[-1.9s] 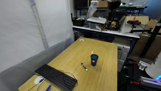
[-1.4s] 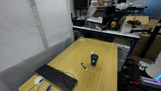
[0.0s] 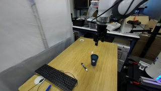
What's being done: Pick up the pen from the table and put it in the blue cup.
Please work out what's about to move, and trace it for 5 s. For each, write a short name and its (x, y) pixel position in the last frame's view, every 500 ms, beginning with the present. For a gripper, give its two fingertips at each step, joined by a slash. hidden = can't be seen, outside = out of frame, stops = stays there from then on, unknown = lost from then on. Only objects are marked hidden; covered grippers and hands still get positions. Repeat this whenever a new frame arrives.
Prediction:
gripper: (102, 42)/(96, 45) (100, 46)/(95, 50) (96, 52)/(89, 55) (94, 57)/(86, 60) (91, 61)/(84, 64) (89, 63)/(82, 66) (88, 64)/(81, 67) (88, 65)/(82, 68) (87, 65)/(81, 68) (86, 64)/(80, 67) (86, 64)/(79, 66)

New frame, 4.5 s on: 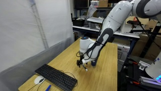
black and white marker pen: (84, 67) (84, 67) (84, 67) (84, 67) (84, 67) (84, 67) (84, 66) (85, 63) (87, 60) (90, 56) (92, 55)
gripper: (86, 64)/(80, 67) (86, 64)/(79, 66) (85, 64)/(79, 66) (85, 64)/(79, 66) (84, 64)/(81, 65) (83, 64)/(82, 65) (82, 65)/(81, 65) (84, 60)/(82, 60) (86, 56)/(84, 57) (89, 52)/(87, 53) (89, 49)/(88, 49)

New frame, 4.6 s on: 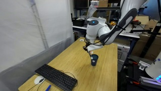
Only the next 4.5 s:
black and white marker pen: (90, 55) (92, 55) (94, 54) (95, 53) hidden hidden hidden hidden hidden hidden
gripper: (89, 51)/(88, 52) (90, 49)/(88, 49) (95, 48)/(93, 49) (95, 49)/(93, 49) (94, 50)/(93, 50) (95, 50)/(93, 51) (96, 52)/(93, 52) (97, 52)/(91, 53) (97, 52)/(90, 53) (98, 51)/(90, 51)

